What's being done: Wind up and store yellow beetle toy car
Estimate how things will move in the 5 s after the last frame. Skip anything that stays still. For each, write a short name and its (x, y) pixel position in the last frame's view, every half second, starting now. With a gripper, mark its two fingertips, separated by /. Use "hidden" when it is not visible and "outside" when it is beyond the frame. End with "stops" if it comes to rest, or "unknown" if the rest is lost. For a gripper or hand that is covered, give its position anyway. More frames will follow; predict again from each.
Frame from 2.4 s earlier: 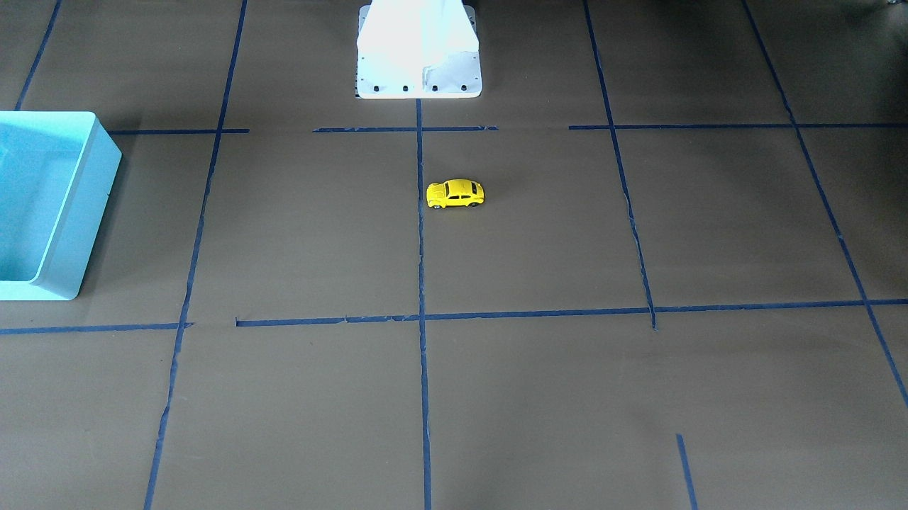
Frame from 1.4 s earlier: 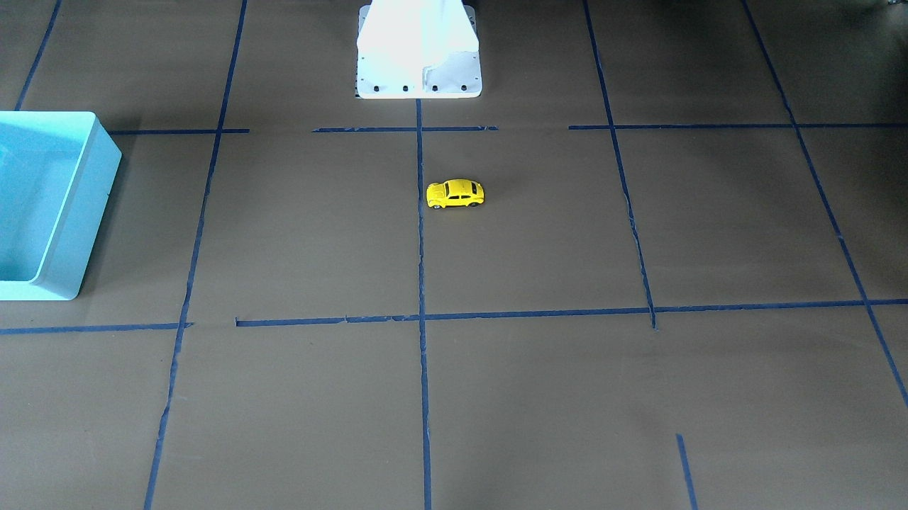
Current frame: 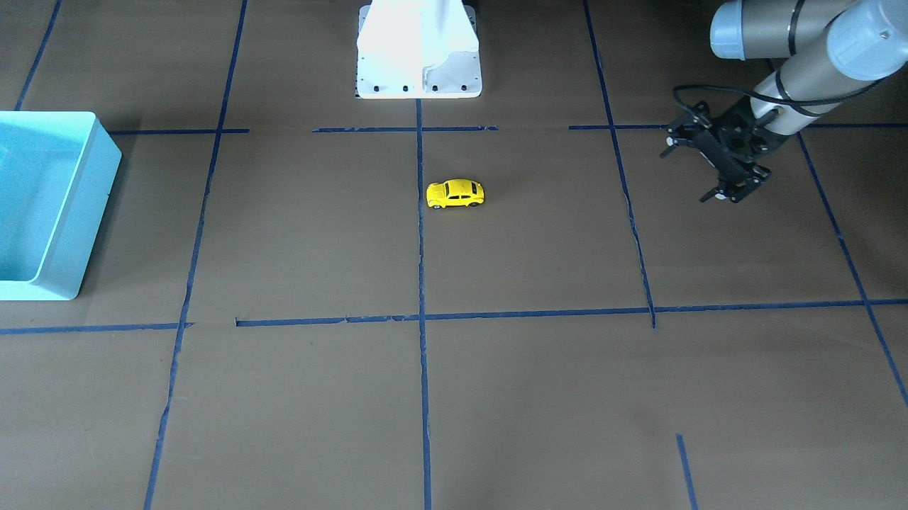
robot's left gripper: (706, 198)/(669, 158) (565, 167)/(545, 119) (492, 158)/(479, 110) (438, 179)/(433, 130) (415, 190)/(422, 144) (429, 189)/(436, 145) (439, 203)/(446, 161) (433, 214)/(439, 174) (432, 210)/(437, 171) (436, 211)/(441, 173) (439, 207)/(442, 185)

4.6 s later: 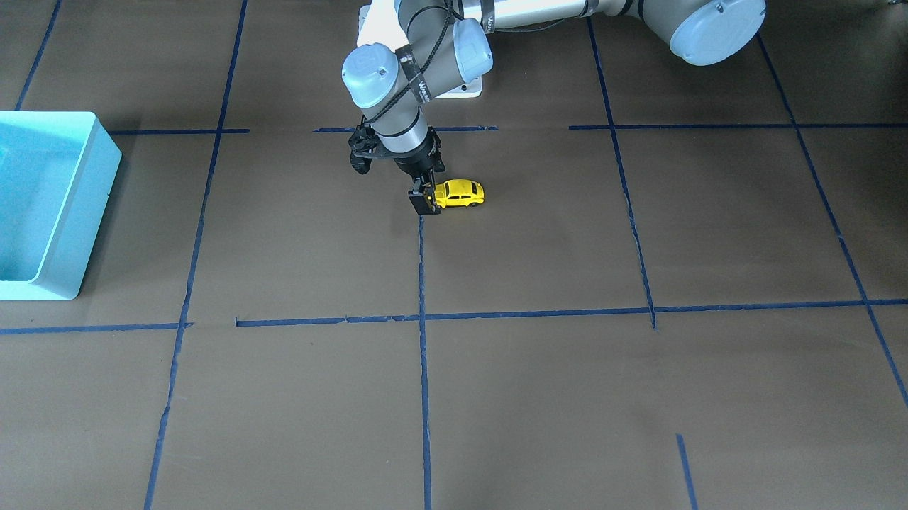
yellow beetle toy car: (455, 194) (454, 202) (453, 211) (439, 216) (425, 222) (412, 227) (413, 228) (415, 229) (423, 232) (431, 235) (440, 234)
robot's left gripper: (437, 211)/(442, 174) (439, 207)/(442, 186) (433, 222)/(436, 200) (405, 238)/(408, 216) (391, 241)/(393, 219) (391, 240)/(393, 217) (393, 239)/(395, 216) (398, 241)/(400, 218) (406, 245)/(408, 222) (414, 246)/(416, 222) (421, 245)/(423, 222)

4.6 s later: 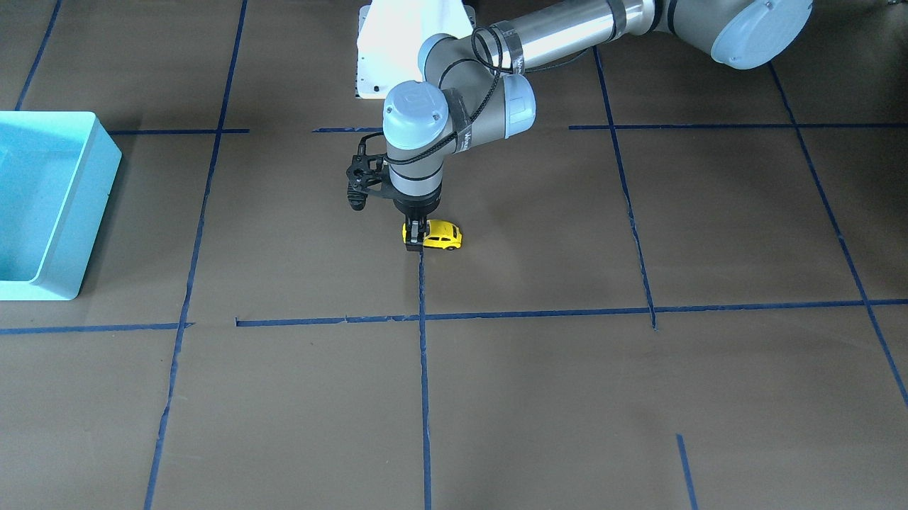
yellow beetle toy car: (433, 235) (442, 234) (451, 233) (461, 232) (470, 232) (479, 232) (489, 233) (495, 233) (477, 231) (355, 229) (235, 230)
robot's left gripper: (415, 246)/(417, 222) (423, 245)/(425, 222) (434, 244)/(436, 221) (445, 246)/(447, 223) (455, 244)/(456, 221) (465, 245)/(466, 222) (475, 247)/(476, 224) (480, 246)/(480, 222) (481, 248)/(481, 211) stops

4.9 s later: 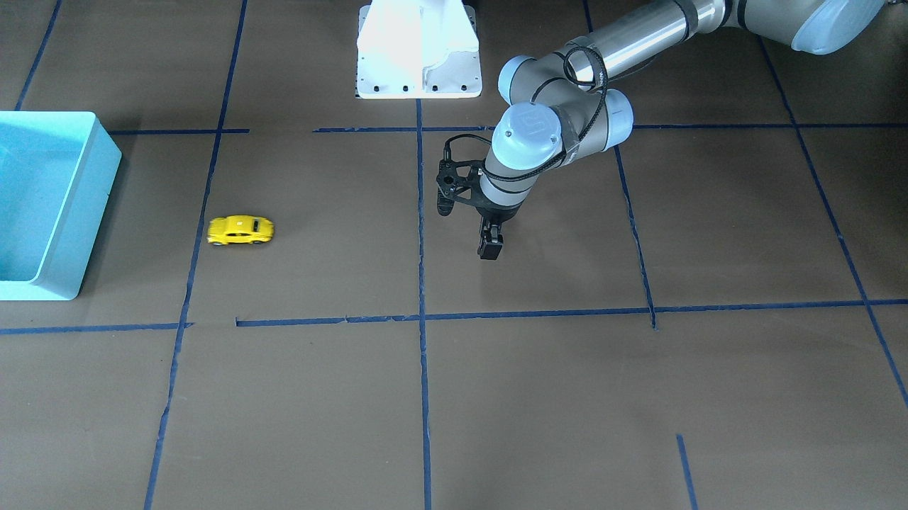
yellow beetle toy car: (240, 229) (201, 231) (163, 232) (135, 232) stops
robot's left gripper: (482, 251)/(483, 208) (502, 262)/(500, 218) (558, 285)/(547, 238) (628, 295)/(606, 247) (691, 287)/(662, 242) (793, 285)/(751, 245) outside/(862, 221) outside outside outside outside
robot's right gripper: outside outside outside outside outside outside outside outside (74, 209)/(34, 254) (144, 204)/(124, 247) (151, 193)/(138, 235)

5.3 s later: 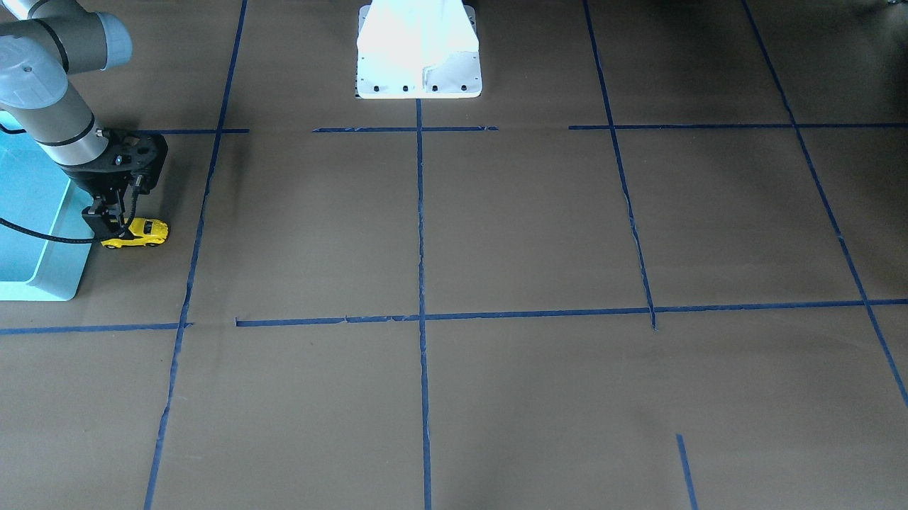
yellow beetle toy car: (135, 232) (135, 232) (135, 232) (135, 224) (135, 216) (107, 211) (59, 208) (10, 206) (9, 207) (16, 209) (23, 211)
robot's right gripper: (150, 193)/(138, 234) (147, 197)/(136, 238) (147, 200)/(136, 241) (149, 210)/(142, 240) (148, 214)/(144, 234) (134, 183)/(128, 203) (55, 160)/(46, 181) (15, 186)/(5, 207) (22, 201)/(12, 220) (34, 200)/(26, 220) (36, 198)/(26, 222)

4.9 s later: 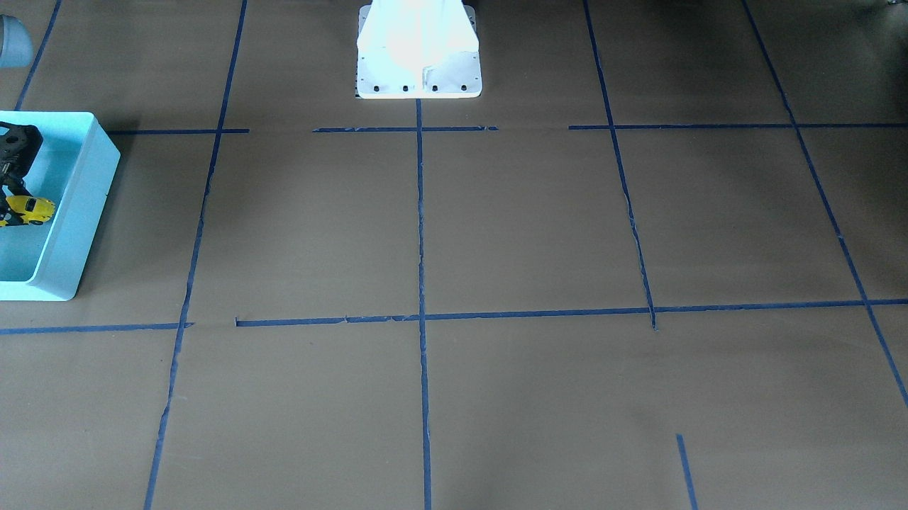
robot's right gripper: (35, 200)/(26, 221) (39, 182)/(24, 222) outside outside outside outside outside outside outside outside outside

